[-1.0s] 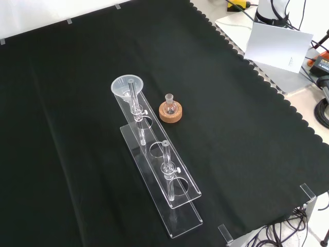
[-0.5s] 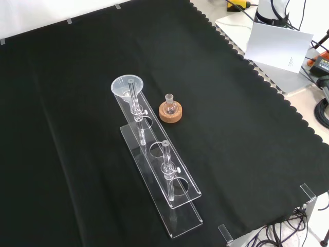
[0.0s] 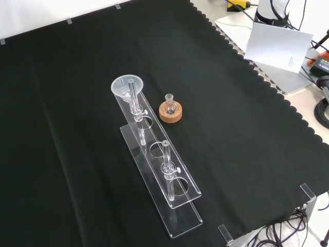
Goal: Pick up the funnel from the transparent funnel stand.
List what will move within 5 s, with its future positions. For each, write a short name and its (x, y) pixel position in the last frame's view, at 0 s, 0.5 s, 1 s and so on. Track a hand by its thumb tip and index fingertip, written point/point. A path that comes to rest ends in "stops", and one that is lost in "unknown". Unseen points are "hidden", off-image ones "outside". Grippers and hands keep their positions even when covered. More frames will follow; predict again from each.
five-fingered robot hand: outside outside outside (135, 22)/(102, 18) (136, 44)/(95, 40) (143, 64)/(96, 62) (148, 80)/(99, 83) (150, 90)/(101, 96) (150, 93)/(103, 100) (148, 92)/(103, 101) (146, 91)/(104, 101)

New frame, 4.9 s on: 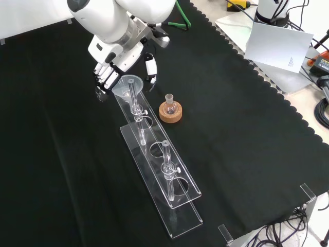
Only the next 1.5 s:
translucent plastic funnel: (127, 90) (128, 90) (128, 85) (129, 72)
five-fingered robot hand: (147, 91)/(103, 101) (145, 93)/(107, 102) (143, 87)/(107, 93) (143, 76)/(107, 78)

